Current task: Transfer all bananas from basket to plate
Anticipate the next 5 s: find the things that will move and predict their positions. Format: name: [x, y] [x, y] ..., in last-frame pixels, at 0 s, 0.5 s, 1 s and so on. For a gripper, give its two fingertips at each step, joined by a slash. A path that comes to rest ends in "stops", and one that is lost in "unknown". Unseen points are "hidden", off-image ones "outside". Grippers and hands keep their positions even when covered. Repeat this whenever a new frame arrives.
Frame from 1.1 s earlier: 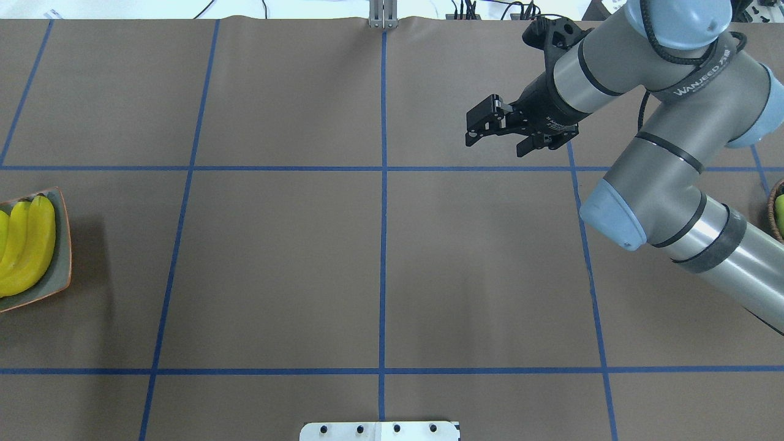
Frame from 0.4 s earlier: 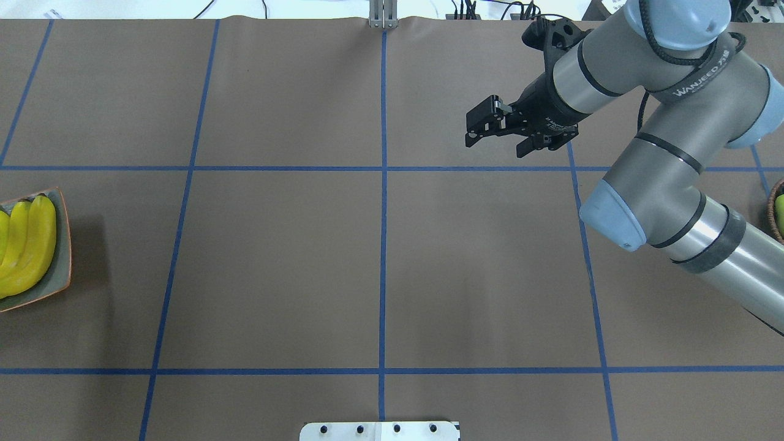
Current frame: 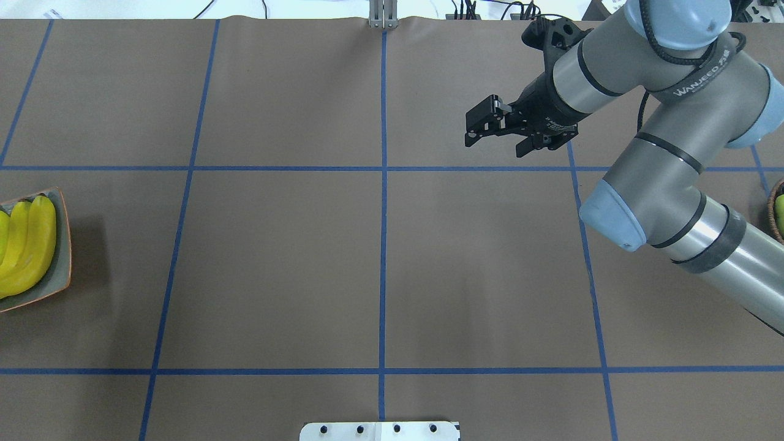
robot's left gripper: outside outside/[17, 241] outside/[34, 188] outside/[16, 156] outside/[3, 132] outside outside outside stops
robot's right gripper: [469, 143]/[515, 152] [492, 137]/[538, 148] [590, 119]/[637, 131] [715, 149]/[764, 153] [755, 180]/outside [753, 182]/outside [757, 166]/outside [774, 165]/outside outside outside outside

